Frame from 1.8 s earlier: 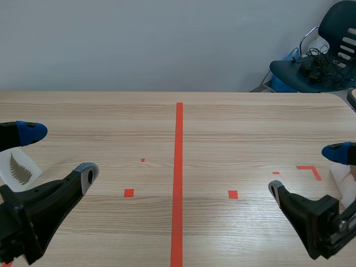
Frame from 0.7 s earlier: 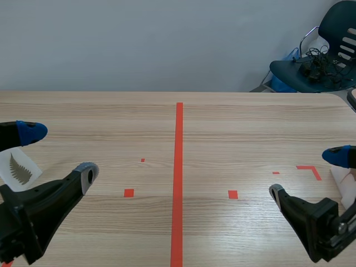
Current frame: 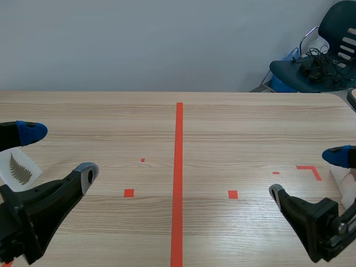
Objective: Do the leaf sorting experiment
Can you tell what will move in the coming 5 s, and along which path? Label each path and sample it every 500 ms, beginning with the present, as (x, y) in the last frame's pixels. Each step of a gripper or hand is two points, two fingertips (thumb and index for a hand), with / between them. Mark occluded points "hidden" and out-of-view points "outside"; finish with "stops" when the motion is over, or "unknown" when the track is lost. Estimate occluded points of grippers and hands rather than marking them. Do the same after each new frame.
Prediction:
small white card with green lobed leaf: hidden hidden (151, 197) (175, 174) (179, 174) (179, 174) (179, 174) (180, 175) (181, 176) (150, 155) (90, 154)
human hand: outside outside (138, 188)/(174, 180) (161, 174)/(192, 166) outside outside outside outside outside outside outside
robot's left gripper: (53, 137)/(96, 170) (53, 137)/(96, 170) (53, 137)/(96, 170) (53, 137)/(96, 170) (53, 137)/(97, 170) (69, 141)/(110, 180) (122, 168)/(155, 195) (175, 165)/(209, 192) (189, 167)/(191, 168) (179, 148)/(179, 148) (62, 152)/(62, 152)
robot's right gripper: (273, 182)/(321, 152) (273, 182)/(321, 152) (273, 182)/(321, 152) (273, 182)/(321, 152) (274, 184)/(322, 151) (268, 168)/(314, 134) (279, 155)/(329, 115) (289, 165)/(340, 125) stops

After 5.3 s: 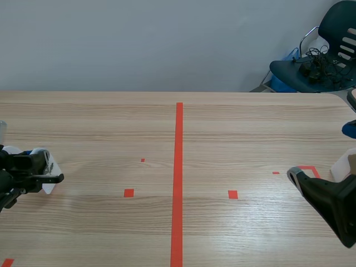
small white card with green lobed leaf: (46, 170) (40, 179) hidden hidden hidden hidden hidden hidden hidden hidden hidden
small white card with round leaf: hidden hidden hidden (119, 226) (160, 197) (167, 200) (167, 200) (167, 200) (167, 200) (166, 197) (209, 167)
human hand: outside outside outside (101, 221)/(141, 221) (140, 197)/(182, 195) (140, 210)/(187, 206) outside outside outside outside outside
robot's left gripper: (47, 155)/(47, 155) (25, 152)/(42, 153) (46, 68)/(96, 83) (62, 104)/(110, 122) (61, 105)/(110, 129) (61, 105)/(110, 129) (62, 108)/(110, 132) stops
robot's right gripper: (289, 166)/(339, 127) (289, 166)/(339, 127) (289, 165)/(340, 127) (297, 130)/(353, 89) (297, 130)/(353, 90) (299, 127)/(355, 85) (255, 152)/(300, 117) (190, 184)/(222, 146) (151, 200)/(174, 172) (166, 190)/(169, 187) (193, 127)/(196, 126)

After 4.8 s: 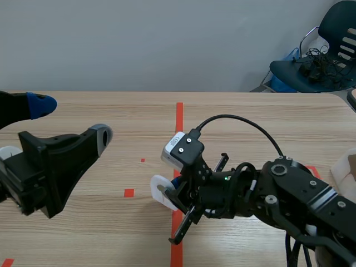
small white card with round leaf: (165, 192) (259, 137) (299, 162) (312, 177) (314, 179) stops
tall white card with narrow leaf: hidden hidden hidden hidden hidden hidden hidden (171, 178) (184, 162) (190, 155) (190, 155)
human hand: outside outside outside outside outside outside outside (154, 190)/(197, 180) (167, 191)/(203, 184) outside outside
robot's right gripper: (165, 186)/(167, 183) (261, 117)/(264, 116) (305, 153)/(308, 153) (313, 168)/(319, 169) (316, 116)/(354, 117) (269, 98)/(327, 77) (249, 123)/(310, 93) (251, 120)/(311, 90) (251, 120)/(311, 90) (249, 129)/(304, 102) (191, 159)/(229, 136)

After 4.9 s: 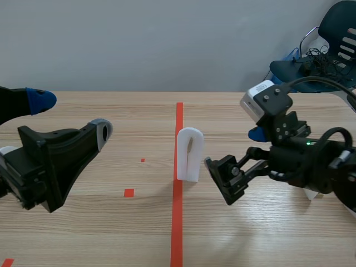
small white card with round leaf: (314, 179) hidden (314, 179) (314, 179) (314, 179) (323, 178) (329, 177) hidden hidden hidden hidden
tall white card with narrow leaf: (190, 155) (190, 155) (200, 128) (241, 141) (294, 160) (331, 167) (340, 176) (339, 179) stops
robot's right gripper: (204, 157)/(244, 133) (173, 157)/(195, 145) (186, 142)/(191, 139) (234, 128)/(237, 127) (298, 155)/(302, 154) (326, 163)/(330, 163) (335, 159)/(349, 161) (311, 118)/(352, 115) (274, 116)/(332, 86) (255, 138)/(309, 100) (256, 135)/(312, 99)

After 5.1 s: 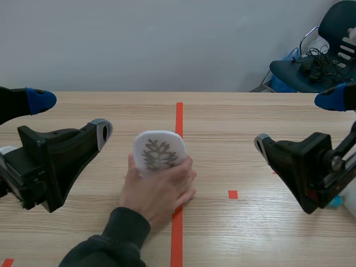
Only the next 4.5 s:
small white card with green lobed leaf: hidden hidden (39, 179) hidden (39, 179) (39, 179) (39, 179) hidden (27, 179) (25, 178)
large white card with branching leaf: (160, 157) (165, 159) (165, 159) (165, 159) (171, 164) (165, 165) (86, 147) (50, 169) (38, 172) (37, 172)
human hand: (131, 156)/(190, 160) (121, 213)/(173, 198) outside outside outside outside outside outside outside outside
robot's left gripper: (61, 104)/(110, 127) (61, 104)/(110, 127) (96, 143)/(134, 171) (147, 147)/(177, 173) (176, 153)/(198, 171) (175, 160)/(176, 161) (99, 141)/(101, 141) (56, 159)/(58, 159) (44, 162)/(49, 162) (6, 66)/(59, 74)
robot's right gripper: (256, 135)/(312, 99) (257, 135)/(312, 99) (257, 137)/(312, 100) (259, 140)/(313, 104) stops

